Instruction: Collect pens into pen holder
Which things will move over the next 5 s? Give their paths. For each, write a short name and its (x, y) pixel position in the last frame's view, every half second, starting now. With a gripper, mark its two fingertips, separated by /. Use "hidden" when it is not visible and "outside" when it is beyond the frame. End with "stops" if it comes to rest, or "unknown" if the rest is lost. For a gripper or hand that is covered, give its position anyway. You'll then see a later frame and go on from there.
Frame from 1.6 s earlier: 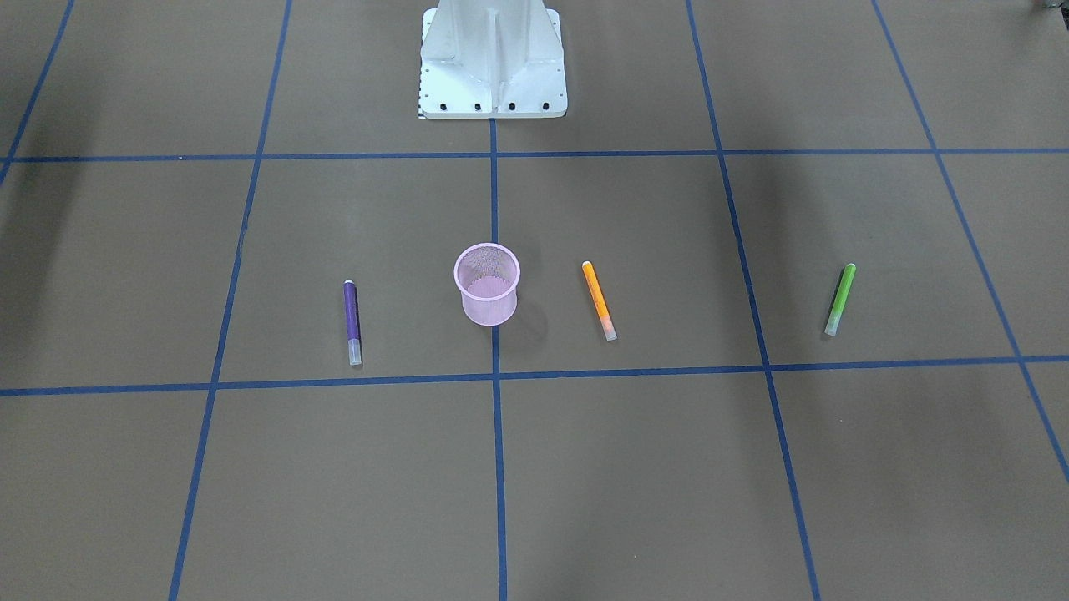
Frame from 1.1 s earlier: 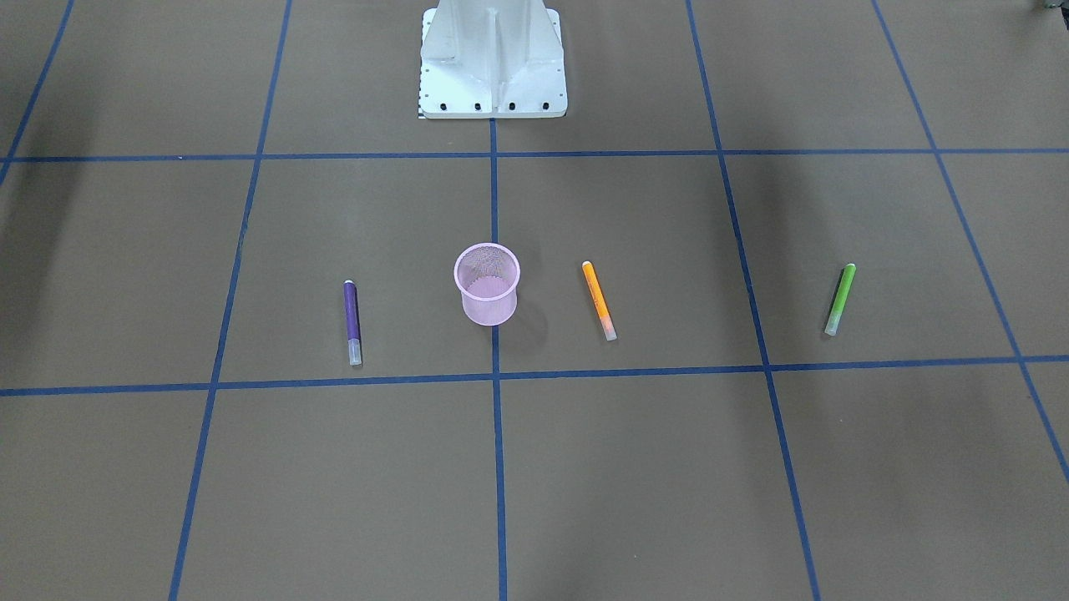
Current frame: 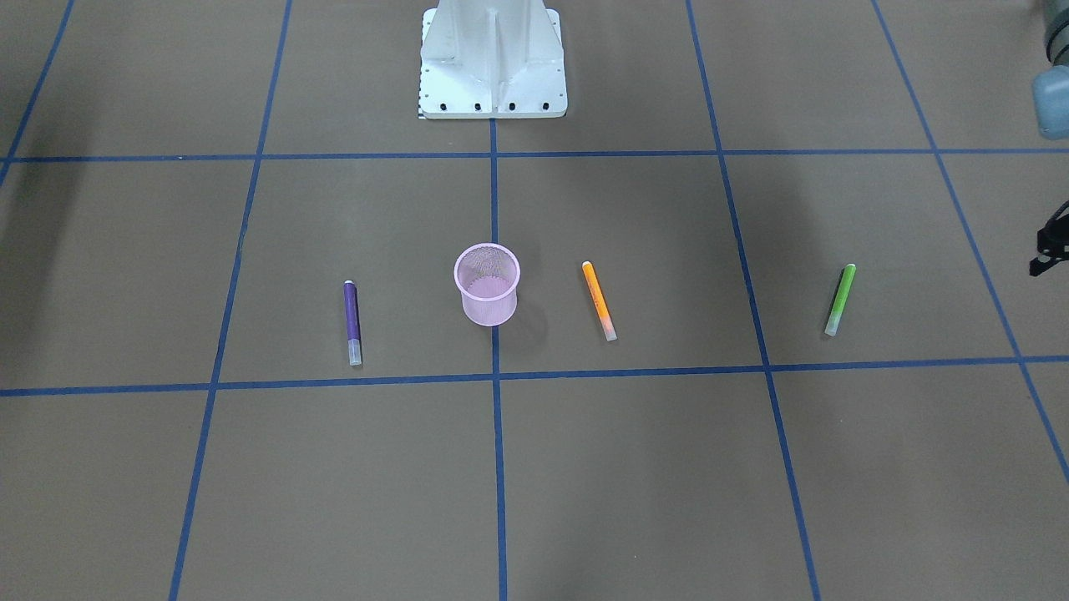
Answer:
green pen: (840, 299) (840, 299) (840, 299) (840, 299) (840, 299) (840, 299) (840, 299) (839, 298) (838, 298) (813, 294) (771, 290)
robot's left gripper: outside/(1031, 273) (1041, 310)/(971, 283) (945, 311)/(883, 290) (895, 314)/(837, 296) (871, 316)/(817, 298) (861, 320)/(819, 306) (854, 320)/(816, 307) (848, 321)/(815, 310) (838, 318)/(823, 313) (829, 313)/(819, 309) (797, 304)/(786, 300)

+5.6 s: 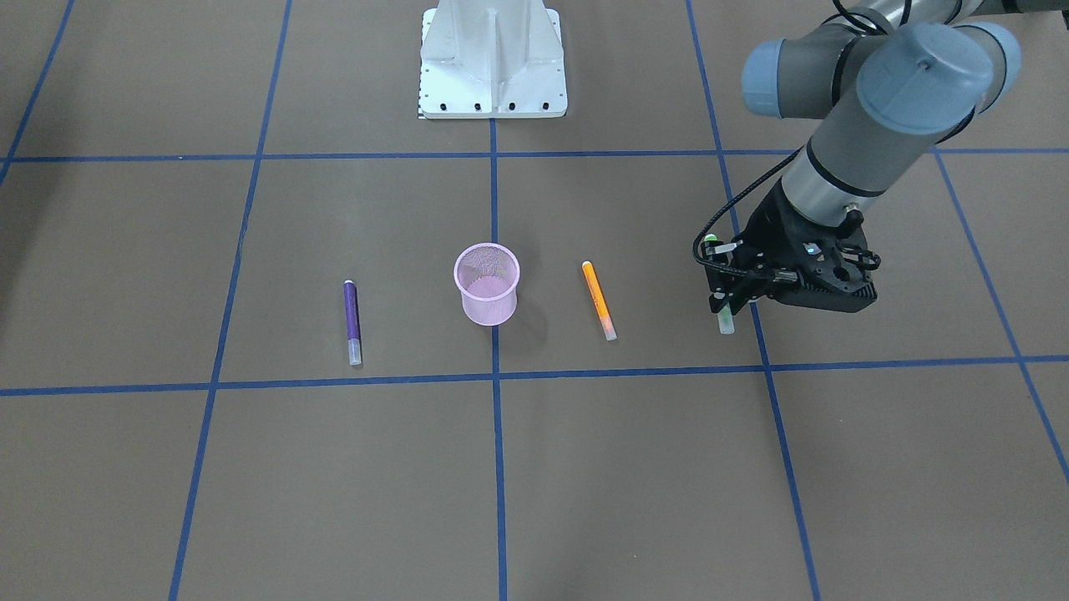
green pen: (720, 284) (685, 290) (650, 296) (639, 298) (635, 300) (631, 303) (628, 304) (626, 305) (585, 302) (533, 296) (507, 293)
robot's left gripper: (727, 310)/(715, 308) (681, 320)/(668, 319) (655, 321)/(641, 321) (650, 323)/(636, 323) (647, 325)/(634, 325) (641, 327)/(628, 327) (640, 327)/(626, 327) (638, 327)/(625, 328) (607, 334)/(594, 334) (535, 315)/(522, 315) (500, 300)/(488, 299)

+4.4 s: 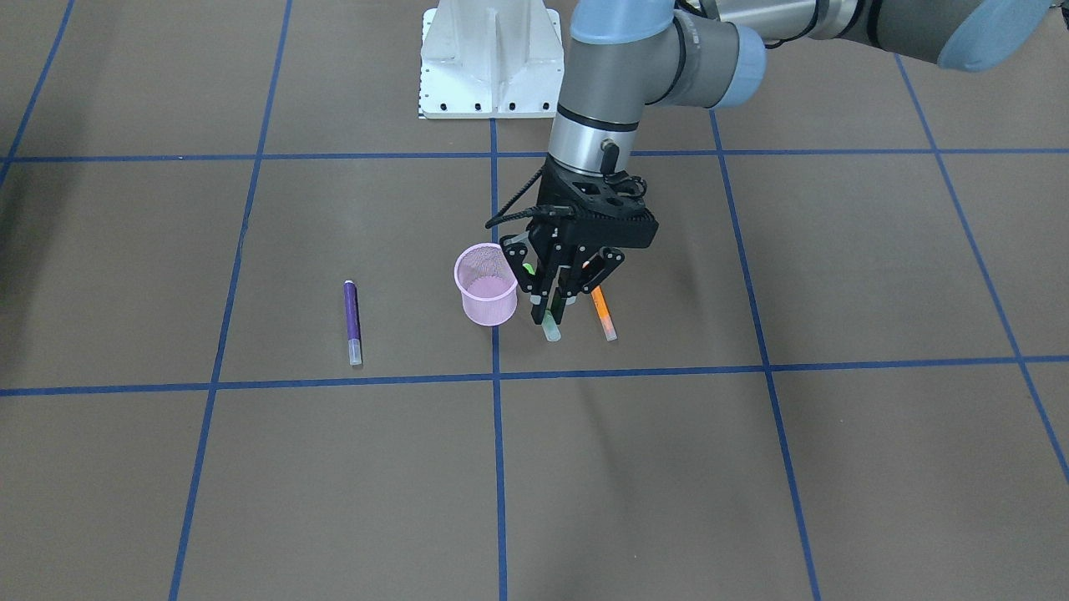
green pen: (540, 297) (514, 294) (491, 290) stops
robot's left gripper: (551, 322)/(538, 321) (506, 302)/(494, 302) (499, 309)/(487, 309) (496, 309)/(480, 308) (510, 288)/(444, 277) (564, 299)/(496, 295) (623, 296)/(560, 304) (628, 306)/(570, 317) (621, 319)/(571, 329) (619, 322)/(578, 328) (617, 320)/(585, 324)
robot's right gripper: outside outside outside outside outside outside outside outside outside outside (0, 325)/outside

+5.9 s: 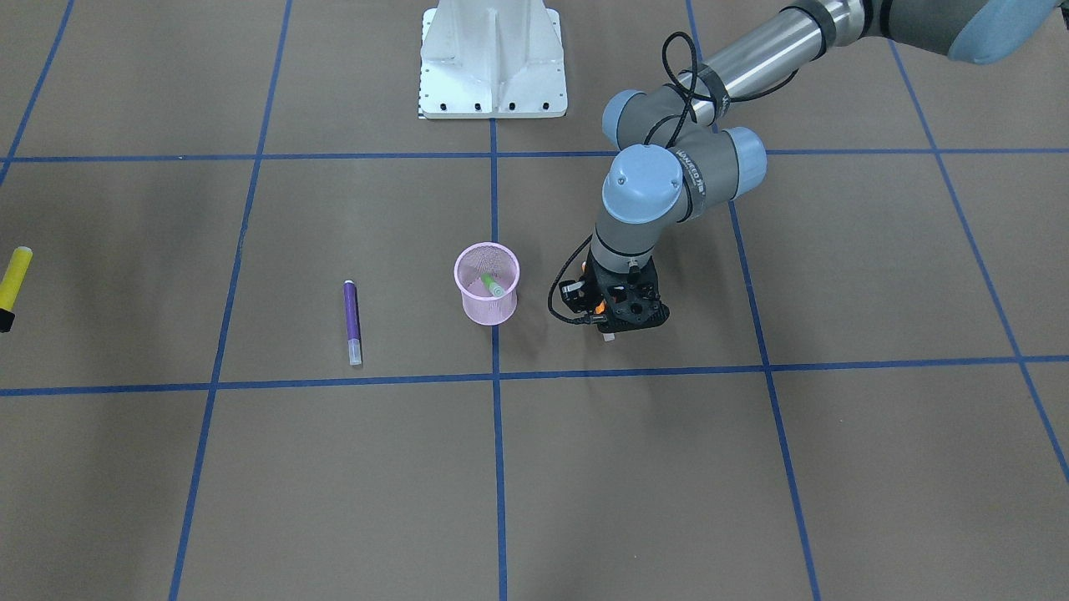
orange pen: (598, 300) (600, 293) (602, 285) (605, 276) (614, 268) (623, 259) (626, 258) (628, 260) (631, 261) stops
yellow pen: (7, 297) (62, 290) (118, 282) (189, 275) (302, 268) (414, 262) (445, 267) (458, 275) (470, 281) (480, 284) (488, 285)
robot's left gripper: (608, 313)/(585, 316) (600, 314)/(590, 316) (601, 299)/(590, 300) (611, 292)/(599, 293) (621, 285)/(608, 285) (633, 276)/(620, 275) (638, 274)/(625, 273) (639, 275)/(626, 275) (641, 278)/(628, 277) stops
robot's right gripper: (10, 325)/outside (10, 324)/outside (56, 310)/(43, 312) (209, 292)/(197, 293) (360, 271)/(347, 272) (431, 272)/(418, 274) (465, 282)/(452, 284) (472, 294)/(459, 296) (475, 300)/(463, 301) (483, 295)/(470, 296) (507, 280)/(462, 284)

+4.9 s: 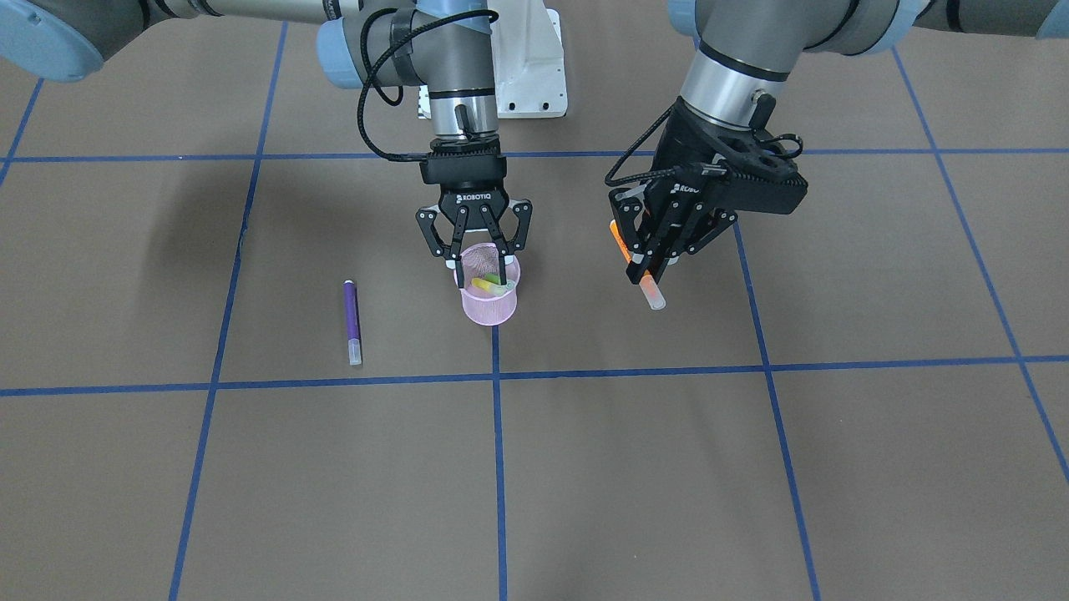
orange pen: (636, 265) (631, 278) (606, 285) (546, 284) (525, 287) (505, 290) (489, 292) stops
robot's left gripper: (646, 282)/(633, 281) (649, 293)/(636, 293) (620, 303)/(606, 303) (559, 296)/(545, 296) (522, 280)/(508, 281) (504, 297)/(491, 298) (501, 306)/(488, 307) (490, 297)/(478, 298) (495, 292)/(468, 293) (508, 271)/(438, 270) (550, 274)/(474, 270)
robot's right gripper: (499, 286)/(466, 289) (504, 273)/(436, 283) (416, 298)/(347, 302) (374, 324)/(309, 320) (362, 343)/(298, 342) (367, 351)/(304, 353) (369, 350)/(306, 352) (374, 345)/(312, 348) (379, 341)/(318, 344) stops

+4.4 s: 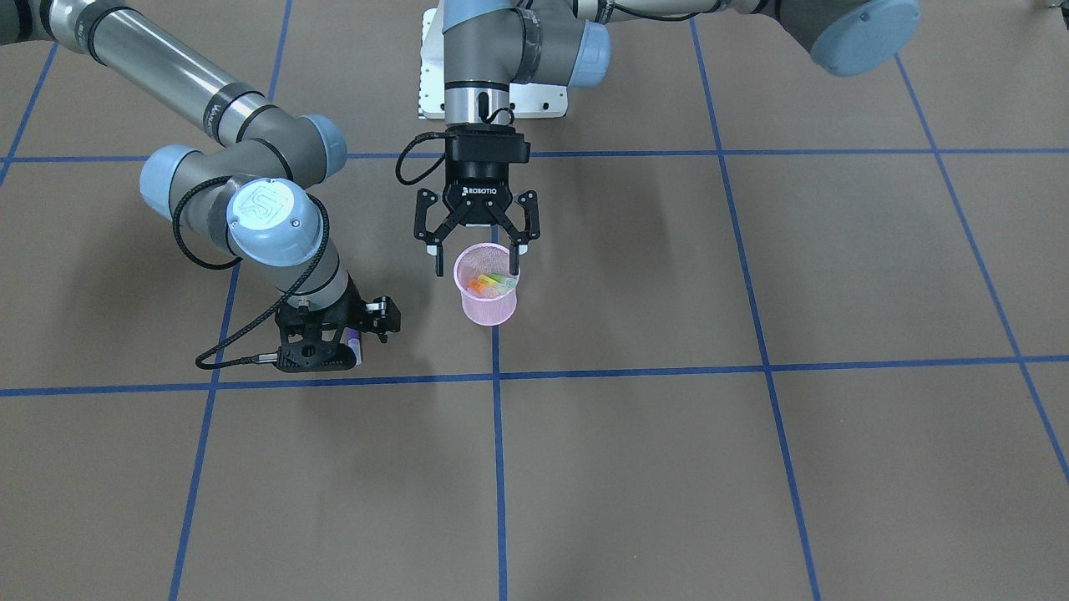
purple pen: (352, 322) (352, 322) (352, 322) (352, 322) (353, 322) (356, 322) (362, 322) (381, 322) (410, 309) (440, 294) (470, 279)
robot's left gripper: (510, 276)/(442, 277) (529, 268)/(454, 265) (598, 283)/(521, 280) (613, 288)/(534, 286) (613, 289)/(535, 286) (621, 292)/(543, 290) (651, 301)/(574, 300) (762, 311)/(687, 310) (806, 315)/(733, 314) (818, 321)/(744, 321) (821, 324)/(747, 326)
robot's right gripper: (382, 338)/(323, 341) (377, 340)/(326, 343) (374, 338)/(333, 340) (368, 337)/(345, 339) (364, 337)/(345, 338) (363, 335)/(351, 336) (364, 335)/(352, 336) (388, 335)/(375, 338) (431, 322)/(417, 325) (474, 295)/(460, 297) (481, 292)/(467, 294)

